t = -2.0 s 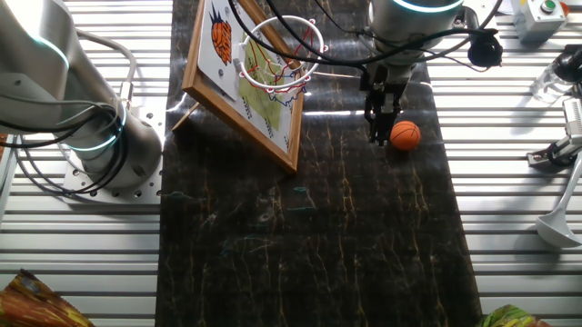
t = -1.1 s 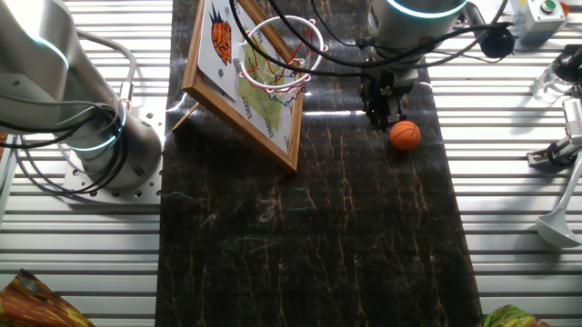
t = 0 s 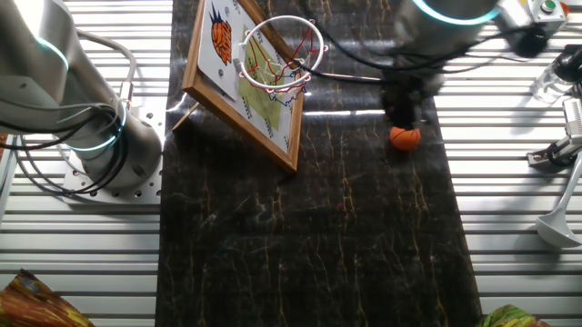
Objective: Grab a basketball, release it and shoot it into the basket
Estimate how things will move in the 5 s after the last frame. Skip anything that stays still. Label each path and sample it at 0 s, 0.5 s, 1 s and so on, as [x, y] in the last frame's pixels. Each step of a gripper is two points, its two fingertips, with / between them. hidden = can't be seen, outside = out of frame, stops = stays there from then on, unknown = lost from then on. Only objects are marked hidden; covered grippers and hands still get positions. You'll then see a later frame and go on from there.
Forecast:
gripper: [396, 124]/[396, 124] [410, 121]/[414, 127] [404, 116]/[418, 140] [405, 118]/[419, 141] [405, 119]/[419, 142] [406, 119]/[419, 142] [405, 118]/[419, 141] [404, 118]/[418, 141] [404, 118]/[418, 141] [403, 123]/[417, 145] [401, 122]/[419, 150]

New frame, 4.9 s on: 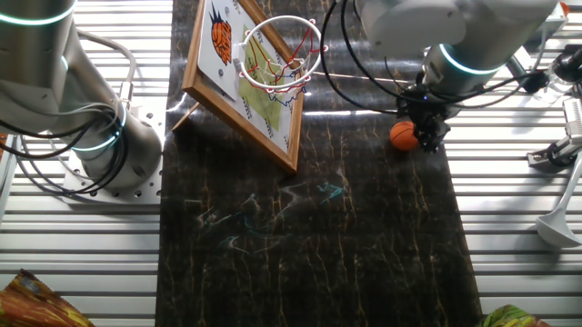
small orange basketball: [405, 135] [405, 135] [405, 135] [406, 134] [399, 116] [392, 98] [385, 79] [366, 76] stops
gripper: [402, 123]/[417, 148] [401, 123]/[417, 150] [403, 127]/[414, 146] [405, 126]/[416, 144] [407, 116]/[419, 135] [402, 90]/[415, 110] [380, 66]/[392, 89] [361, 64]/[372, 89] stops

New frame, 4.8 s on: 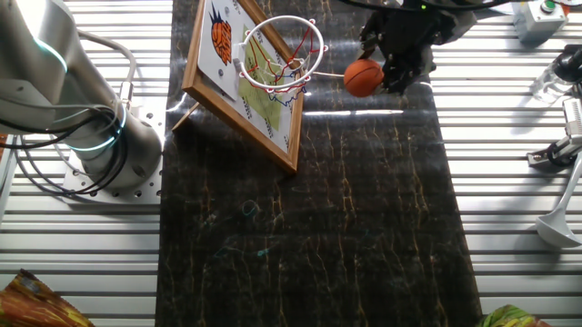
small orange basketball: [364, 78] [360, 72] [338, 64] [316, 56] [294, 48] [293, 50] [293, 51] [317, 60] [375, 86] [433, 112] [555, 114]
gripper: [360, 64]/[373, 89] [355, 53]/[368, 79] [328, 35]/[339, 61] [305, 33]/[315, 60] [295, 36]/[302, 63] [293, 38]/[300, 63] [294, 38]/[301, 62] [293, 38]/[300, 63] [292, 34]/[302, 65] [291, 27]/[305, 69] [295, 29]/[306, 65]

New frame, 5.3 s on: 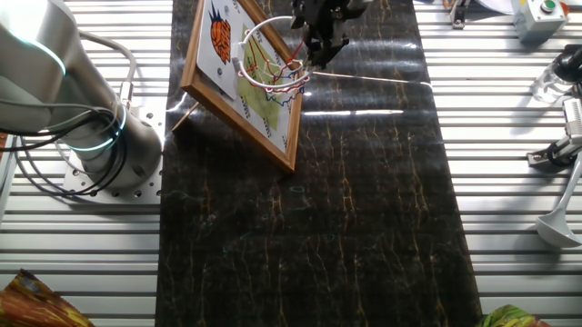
gripper: [296, 31]/[306, 62] [299, 29]/[309, 60] [314, 22]/[322, 48] [340, 22]/[345, 38] [347, 29]/[347, 29] [346, 29]/[346, 29] [344, 31]/[344, 31] [356, 50]/[356, 50] [366, 51]/[366, 51] [362, 52]/[362, 52] [360, 53]/[360, 53]

